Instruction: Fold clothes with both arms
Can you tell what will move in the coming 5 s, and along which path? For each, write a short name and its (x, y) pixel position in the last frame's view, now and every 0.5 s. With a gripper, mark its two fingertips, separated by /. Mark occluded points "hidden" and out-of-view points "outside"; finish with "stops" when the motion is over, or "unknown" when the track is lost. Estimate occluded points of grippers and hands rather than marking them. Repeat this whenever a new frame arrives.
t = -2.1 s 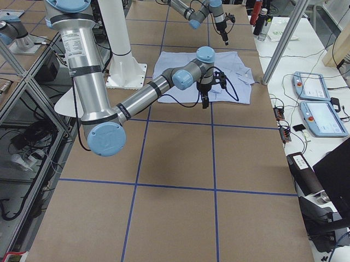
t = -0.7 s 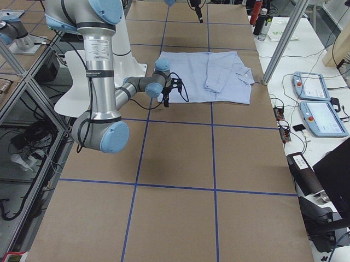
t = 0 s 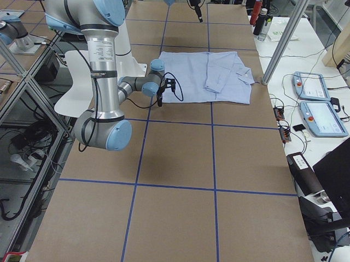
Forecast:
robot's left gripper: (200, 20)/(201, 23) (200, 20)/(202, 23) (200, 20)/(202, 23) (200, 20)/(202, 23) (200, 21)/(202, 23) (200, 21)/(202, 23) (198, 22)/(199, 25) (178, 39)/(181, 42) (162, 50)/(165, 54) stops
robot's right gripper: (160, 96)/(161, 106) (161, 94)/(161, 103) (161, 96)/(161, 104) (160, 98)/(160, 104) (160, 101)/(160, 103) (160, 100)/(160, 101) (161, 95)/(161, 96) (163, 87)/(163, 87) (165, 83)/(165, 84) stops

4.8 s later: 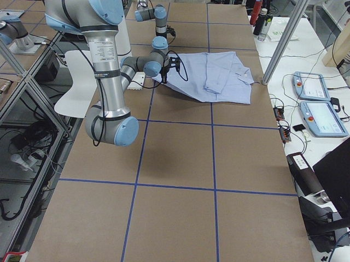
robot's left gripper: (161, 51)/(165, 56) (162, 52)/(165, 56) (162, 53)/(164, 56) (162, 53)/(164, 56) (163, 54)/(163, 55) (163, 52)/(163, 52) (161, 46)/(161, 46) (160, 44)/(160, 44) (159, 45)/(159, 45) (164, 45)/(164, 45) (166, 45)/(166, 45)
robot's right gripper: (165, 83)/(165, 83) (166, 83)/(166, 83) (166, 83)/(166, 83) (166, 83)/(166, 84) (167, 83)/(167, 84) (166, 83)/(166, 84) (161, 81)/(161, 81) (156, 80)/(156, 81) (154, 82)/(154, 83) (160, 86)/(160, 86) (166, 86)/(166, 86)

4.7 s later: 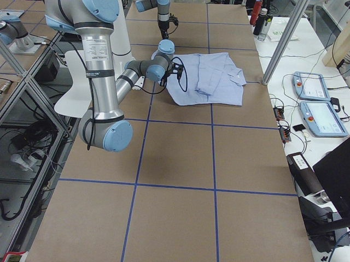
light blue shirt: (202, 78) (203, 78) (203, 78) (204, 78) (204, 78) (205, 78) (208, 78) (210, 78) (213, 78) (216, 77) (216, 77)
robot's left gripper: (165, 45)/(165, 45) (166, 45)/(166, 45) (166, 45)/(166, 45) (166, 45)/(166, 45) (166, 45)/(166, 45) (166, 45)/(166, 45) (170, 43)/(170, 43) (181, 39)/(181, 39) (195, 36)/(196, 36) (207, 35)/(207, 35) (212, 38)/(212, 38)
robot's right gripper: (163, 86)/(163, 86) (166, 86)/(166, 86) (166, 87)/(166, 87) (166, 87)/(166, 87) (167, 88)/(167, 88) (168, 88)/(168, 88) (175, 87)/(175, 87) (187, 85)/(187, 85) (202, 83)/(202, 83) (216, 81)/(216, 82) (223, 81)/(223, 81)

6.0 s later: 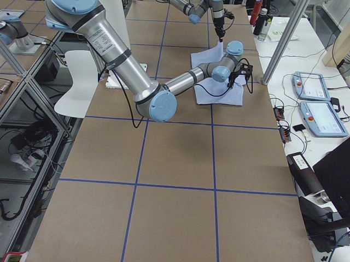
light blue shirt: (218, 77) (218, 77) (218, 78) (217, 79) (217, 80) (217, 80) (217, 80) (217, 80) (208, 85) (197, 90) (186, 95)
robot's left gripper: (221, 42)/(221, 42) (222, 43)/(222, 43) (221, 43)/(222, 43) (219, 40)/(223, 43) (219, 39)/(224, 42) (219, 38)/(224, 41) (219, 38)/(223, 41) (219, 38)/(223, 40) stops
robot's right gripper: (231, 87)/(231, 87) (232, 86)/(232, 87) (230, 87)/(230, 87) (232, 85)/(229, 94) (219, 91)/(216, 102) (208, 94)/(205, 105) (204, 97)/(202, 106) (203, 99)/(202, 104) (199, 101)/(199, 102) (180, 97)/(180, 98) (148, 95)/(148, 95)

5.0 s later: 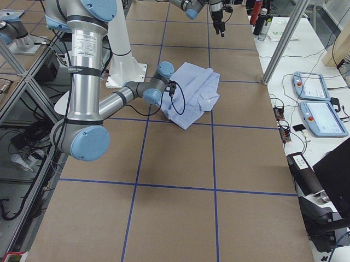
light blue shirt: (188, 95) (172, 98) (165, 99) stops
robot's left gripper: (218, 35)/(223, 38) (216, 35)/(220, 37) (207, 40)/(211, 42) (189, 51)/(192, 54) (175, 62)/(179, 66) (173, 65)/(177, 69) (174, 65)/(178, 70) stops
robot's right gripper: (151, 95)/(151, 96) (129, 93)/(129, 93) (147, 84)/(144, 92) (178, 70)/(174, 84) (186, 66)/(183, 81) (187, 66)/(184, 81) (187, 66)/(184, 81) stops

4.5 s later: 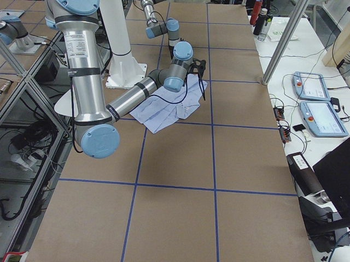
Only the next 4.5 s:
light blue shirt: (165, 99) (165, 99) (167, 98) (173, 95) (179, 91) (186, 88) (193, 83) (195, 83) stops
robot's left gripper: (175, 67)/(178, 70) (175, 67)/(178, 71) (176, 69)/(177, 70) (181, 67)/(181, 67) (196, 61)/(196, 61) (211, 62)/(211, 62) (224, 63)/(224, 63) (229, 65)/(229, 65) stops

